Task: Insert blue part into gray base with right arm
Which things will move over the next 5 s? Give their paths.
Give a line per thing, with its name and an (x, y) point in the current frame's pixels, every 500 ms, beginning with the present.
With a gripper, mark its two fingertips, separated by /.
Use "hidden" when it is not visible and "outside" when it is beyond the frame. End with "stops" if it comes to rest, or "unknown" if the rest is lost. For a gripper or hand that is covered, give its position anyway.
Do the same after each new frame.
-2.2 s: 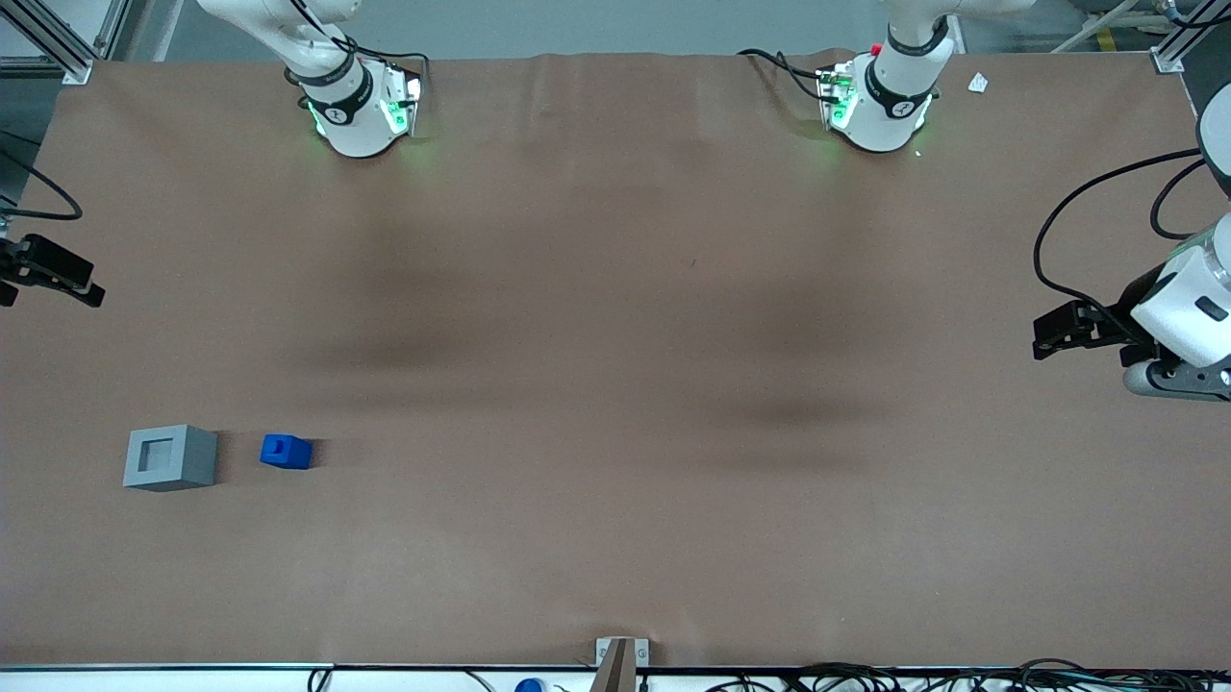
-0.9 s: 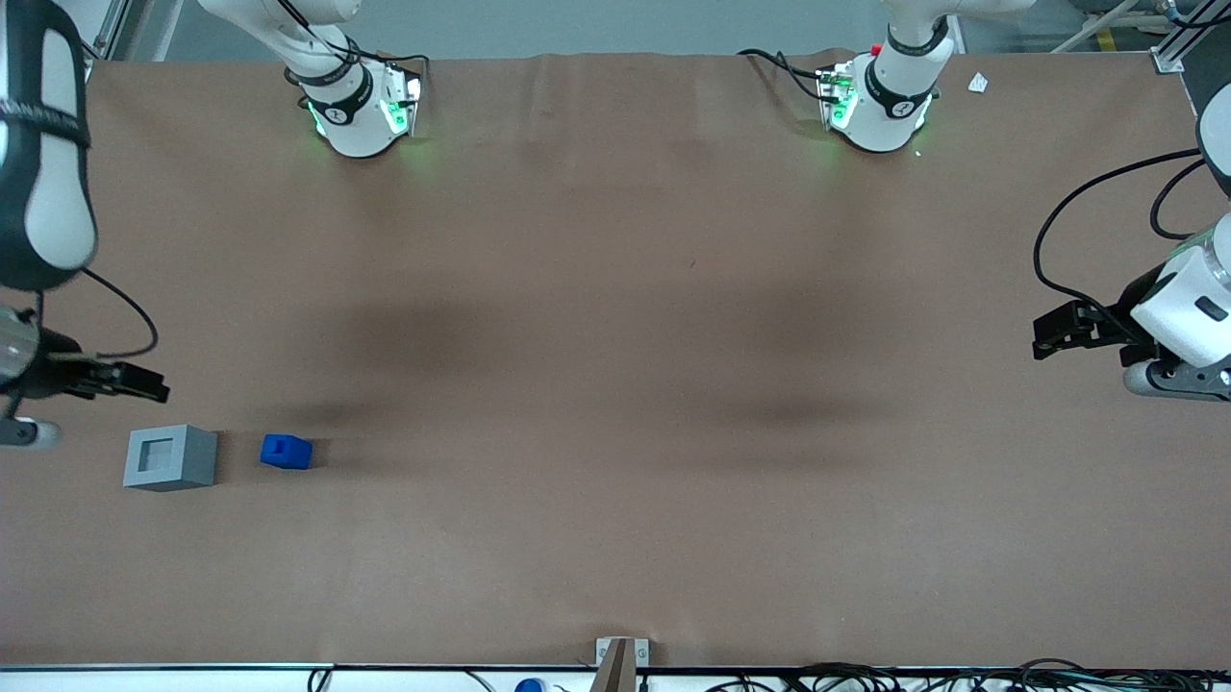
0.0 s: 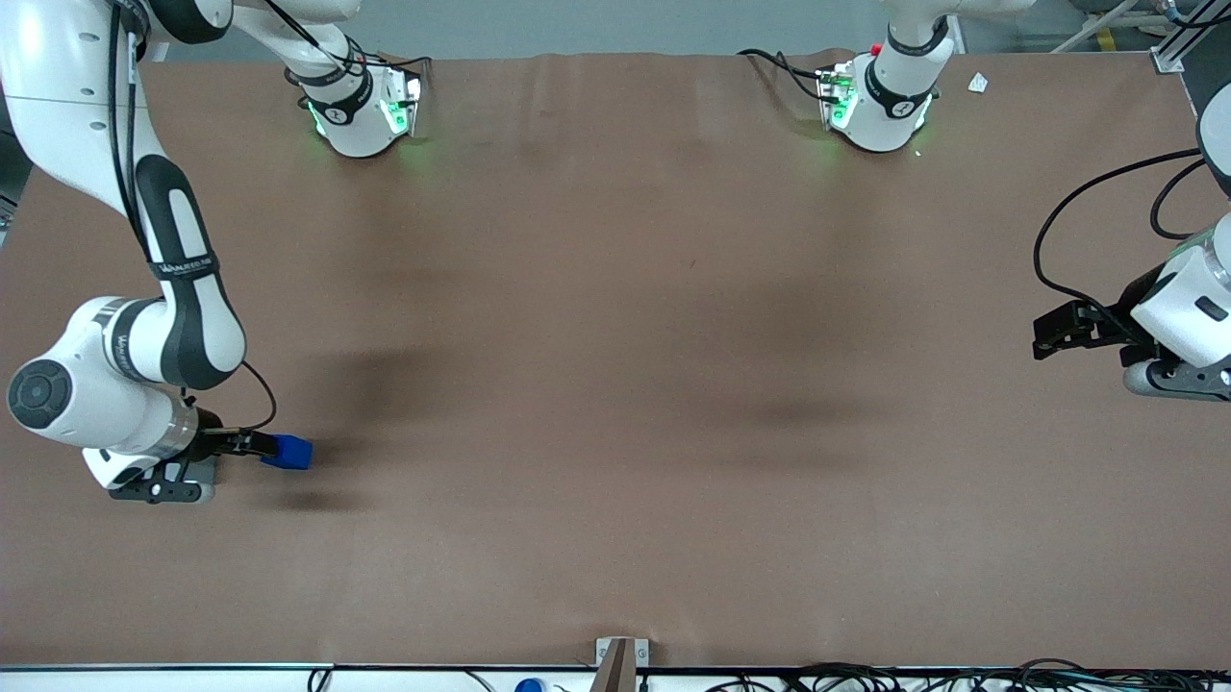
blue block part: (287, 452) (287, 452) (281, 451) (252, 446) (172, 439) (143, 445) (147, 452) stops
gripper: (221, 449)/(273, 451) (244, 453)/(294, 453) (261, 454)/(288, 454) (224, 452)/(252, 452) (143, 445)/(173, 442) (107, 449)/(138, 447) (111, 457)/(141, 455) stops

